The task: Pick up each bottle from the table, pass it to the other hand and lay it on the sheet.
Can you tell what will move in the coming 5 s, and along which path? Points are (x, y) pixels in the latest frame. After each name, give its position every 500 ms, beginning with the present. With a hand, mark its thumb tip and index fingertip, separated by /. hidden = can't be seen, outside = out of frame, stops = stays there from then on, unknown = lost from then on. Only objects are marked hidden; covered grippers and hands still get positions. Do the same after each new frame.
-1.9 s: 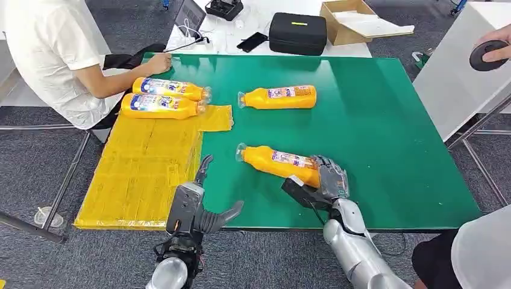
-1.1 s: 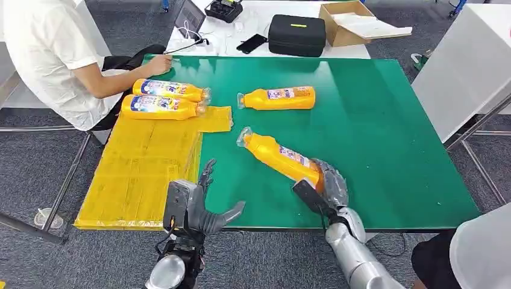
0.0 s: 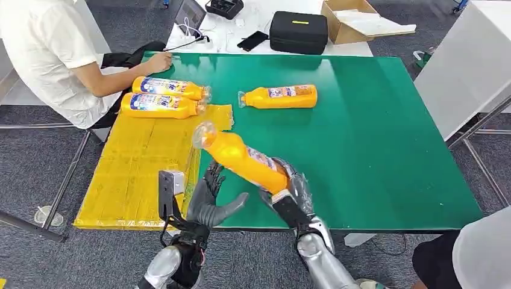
orange juice bottle: (244, 160) (227, 168) (218, 166) (209, 164) (199, 163) (186, 162) (177, 164) (172, 166) (167, 169) stops
left robot hand: (247, 194)/(220, 160) (246, 189)/(216, 162) (238, 182)/(206, 161) (231, 175)/(197, 159) (221, 170)/(187, 157) (204, 175)/(174, 150) (195, 176)/(171, 147) (191, 176)/(175, 148) (187, 176)/(180, 148) (187, 174)/(183, 148) (195, 173)/(189, 148)
right robot hand: (262, 191)/(274, 159) (248, 200)/(259, 164) (235, 206)/(249, 164) (221, 212)/(240, 164) (226, 213)/(250, 163) (309, 193)/(338, 154) (341, 183)/(375, 150) (340, 178)/(379, 149) (340, 174)/(383, 148) (329, 171)/(382, 150) (322, 172)/(380, 153)
human hand on the left: (168, 54)/(172, 61) (168, 54)/(172, 61) (168, 54)/(172, 61) (168, 54)/(172, 61) (168, 54)/(172, 61) (168, 54)/(172, 61) (180, 55)/(183, 62) (199, 56)/(203, 64) (218, 58)/(222, 65) (234, 74)/(241, 79) (244, 91)/(251, 97)
human hand on the right: outside outside outside outside outside (497, 120)/(485, 114) (487, 122)/(475, 117) (471, 126)/(459, 121) (455, 130)/(443, 125) (455, 126)/(443, 121) outside

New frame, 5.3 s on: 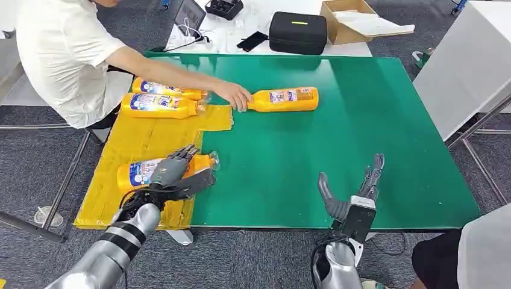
orange juice bottle: (165, 172) (165, 172) (165, 168) (161, 151) (158, 134) (158, 129) stops
orange juice bottle: (282, 100) (286, 141) (290, 175) (289, 175) (288, 176) (287, 175) (287, 171) (288, 164) (290, 161) (285, 160) (274, 159)
left robot hand: (204, 173)/(197, 148) (211, 181)/(199, 138) (217, 197)/(187, 153) (226, 201)/(196, 158) (234, 205)/(206, 164) (238, 205)/(211, 164) (241, 203)/(214, 163) (243, 202)/(216, 164) (244, 202)/(216, 164) (245, 202)/(218, 164) (246, 198)/(221, 164)
right robot hand: (323, 173)/(381, 155) (318, 183)/(371, 160) (289, 204)/(315, 162) (293, 200)/(319, 160) (296, 196)/(324, 158) (296, 191)/(323, 156) (296, 186)/(320, 155) (297, 182)/(317, 155) (299, 180)/(317, 155) (301, 183)/(314, 158) (295, 186)/(306, 159)
human hand on the left: (247, 93)/(252, 101) (246, 134)/(252, 141) (239, 157)/(246, 167) (210, 140)/(216, 151) (181, 122)/(187, 136) (162, 80)/(167, 90) (152, 53)/(156, 60) (151, 58)/(156, 65) (154, 56)/(158, 63) stops
human hand on the right: outside outside outside outside (502, 38)/(481, 30) (489, 43)/(472, 35) (474, 51)/(462, 42) (463, 61)/(456, 47) (471, 55)/(457, 50) (484, 45)/(463, 47) (491, 50)/(472, 52)

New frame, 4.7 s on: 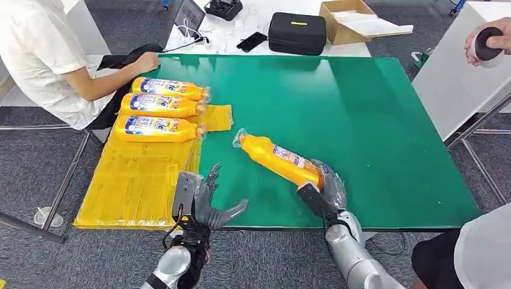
orange juice bottle: (281, 160) (270, 159) (259, 158) (248, 156) (236, 161) (226, 164) (221, 164) (211, 158) (176, 148) (136, 158) (146, 172)
left robot hand: (246, 202)/(220, 164) (246, 196)/(221, 163) (247, 189)/(223, 162) (248, 183)/(225, 160) (243, 174)/(222, 157) (239, 167)/(221, 153) (237, 164)/(226, 147) (231, 161)/(209, 147) (199, 157)/(165, 143) (152, 169)/(137, 138) (162, 179)/(155, 153)
right robot hand: (301, 185)/(311, 160) (291, 186)/(303, 158) (280, 187)/(294, 157) (270, 188)/(285, 156) (259, 193)/(273, 160) (249, 197)/(261, 163) (243, 199)/(255, 163) (241, 201)/(257, 164) (269, 194)/(301, 160) (339, 186)/(362, 156) (334, 181)/(349, 147)
human hand on the right: (488, 42)/(466, 44) (494, 56)/(475, 58) (500, 69)/(484, 72) (505, 83)/(493, 86) (506, 88)/(494, 92) (507, 93)/(497, 97) (510, 95)/(508, 101) (505, 88)/(500, 90) (477, 100)/(465, 93) (375, 117)/(361, 120) (383, 117)/(369, 118)

